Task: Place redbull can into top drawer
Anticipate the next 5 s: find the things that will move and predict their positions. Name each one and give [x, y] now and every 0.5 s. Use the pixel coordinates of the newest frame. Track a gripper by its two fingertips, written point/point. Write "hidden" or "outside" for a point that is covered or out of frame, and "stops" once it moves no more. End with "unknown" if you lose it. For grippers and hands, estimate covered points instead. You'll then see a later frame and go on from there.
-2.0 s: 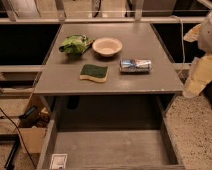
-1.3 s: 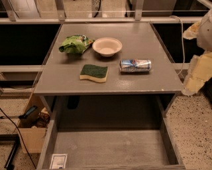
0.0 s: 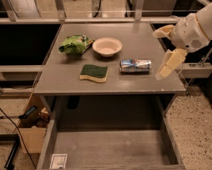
robot gripper: [158, 78]/[154, 35] [155, 78]/[151, 37] [152, 79]/[149, 40] [150, 80]/[147, 43] [147, 81]/[145, 45] [144, 81]/[141, 48] [141, 79]/[139, 51] [139, 74]/[138, 59] [139, 72]/[138, 61] [141, 72]/[139, 61] [142, 73]/[141, 62]

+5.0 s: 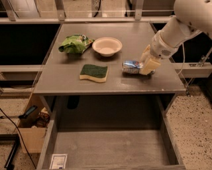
blue and silver Red Bull can: [139, 68] [148, 74] [157, 79] [162, 88] [159, 102] [146, 118] [134, 132] [122, 134] [119, 133] [121, 132] [122, 133]
robot gripper: [142, 73]/[141, 62] [152, 80]/[151, 67] [161, 87]/[162, 72] [167, 97]/[168, 80] [165, 112]/[166, 93] [151, 127]/[152, 110] [138, 140]/[139, 124] [127, 143]/[128, 127] [123, 141]/[125, 127] [124, 140]/[127, 126] [124, 140]/[127, 126]

